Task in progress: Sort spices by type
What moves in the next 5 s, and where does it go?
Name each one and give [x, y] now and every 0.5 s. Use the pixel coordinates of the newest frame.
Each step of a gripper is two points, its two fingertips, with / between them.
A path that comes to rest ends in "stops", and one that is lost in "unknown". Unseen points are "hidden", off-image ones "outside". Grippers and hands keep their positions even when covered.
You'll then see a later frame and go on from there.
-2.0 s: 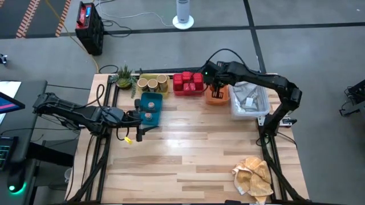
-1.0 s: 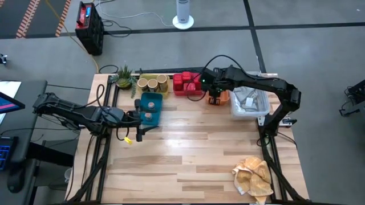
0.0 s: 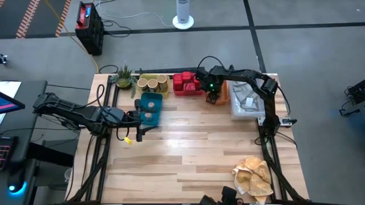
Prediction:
orange spice packet: [210, 97] [206, 99] [201, 101] [197, 104] [194, 109] [190, 110] [187, 112] [186, 117] [185, 119] [190, 112] [194, 105]
robot's left gripper: [158, 113]/[159, 126] [158, 113]/[159, 126] [159, 110]/[160, 123] [177, 112]/[179, 123] [183, 104]/[186, 112] [183, 101]/[186, 110] [184, 105]/[184, 106] [185, 110]/[185, 110] [185, 114]/[185, 114] [186, 114]/[186, 114] [181, 99]/[183, 108]
robot's right gripper: [214, 98]/[216, 91] [214, 93]/[214, 92] [210, 90]/[211, 89] [201, 113]/[201, 111] [198, 119]/[198, 118] [192, 120]/[192, 119] [187, 122]/[188, 119] [188, 125]/[191, 112] [190, 115]/[191, 104] [191, 110]/[191, 110] [199, 99]/[199, 99]

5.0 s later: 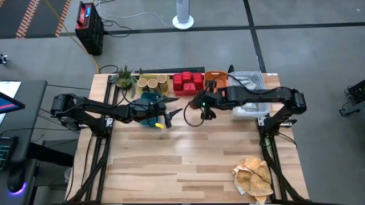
orange spice packet: [194, 105] [203, 98] [212, 91] [212, 97] [211, 97] [212, 96] [213, 93] stops
robot's left gripper: [181, 99]/[183, 108] [175, 105]/[177, 115] [176, 107]/[177, 117] [176, 111]/[177, 121] [176, 113]/[177, 123] [176, 113]/[177, 123] [169, 115]/[169, 125] [154, 118]/[154, 128] [151, 117]/[151, 127] [151, 112]/[152, 122] [151, 114]/[152, 124]
robot's right gripper: [199, 99]/[199, 99] [212, 79]/[213, 79] [217, 78]/[217, 78] [217, 87]/[218, 87] [216, 90]/[218, 87] [215, 93]/[218, 88] [214, 95]/[218, 89] [215, 123]/[217, 117] [221, 134]/[221, 128] [225, 131]/[224, 127] [226, 131]/[225, 128]

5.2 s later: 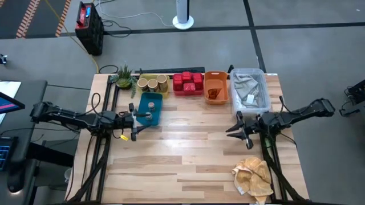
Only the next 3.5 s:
robot's left gripper: [151, 115]/[152, 125] [150, 116]/[151, 125] [150, 117]/[151, 126] [149, 120]/[149, 128] [147, 121]/[147, 130] stops

